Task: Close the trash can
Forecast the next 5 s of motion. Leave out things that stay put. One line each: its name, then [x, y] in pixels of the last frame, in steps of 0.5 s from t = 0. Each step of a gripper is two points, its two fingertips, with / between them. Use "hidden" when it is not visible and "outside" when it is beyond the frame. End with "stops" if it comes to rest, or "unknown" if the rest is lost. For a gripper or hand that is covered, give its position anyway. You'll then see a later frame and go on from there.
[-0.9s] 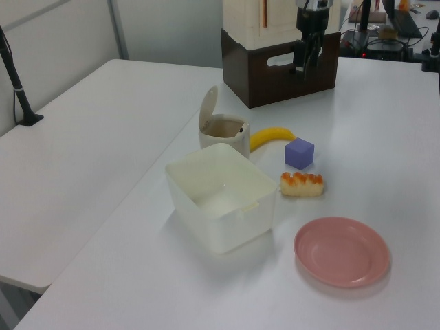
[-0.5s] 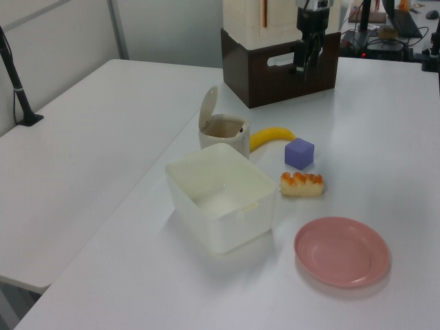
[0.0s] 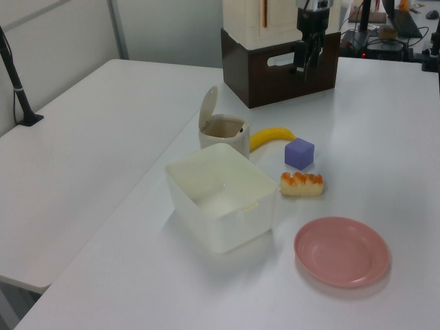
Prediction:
gripper: [313, 67]/[301, 79] [314, 66]/[302, 78] [293, 70]/[290, 72] [251, 55]/[251, 55] [218, 58]/[218, 58] [203, 71]/[203, 71] [199, 86]/[199, 86] [211, 110]/[211, 110] [224, 125]/[224, 125] [225, 127]/[225, 127] [229, 119]/[228, 119]

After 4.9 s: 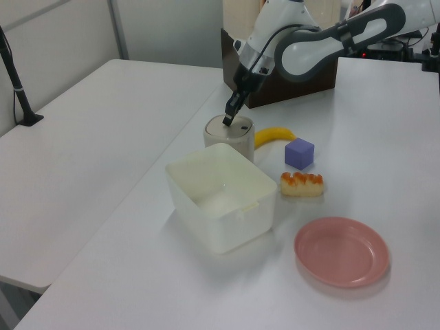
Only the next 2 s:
gripper: [226, 124]/[226, 124] [265, 96]/[258, 103] [311, 70]/[303, 84] [319, 65]/[310, 78] [320, 68]/[309, 82]

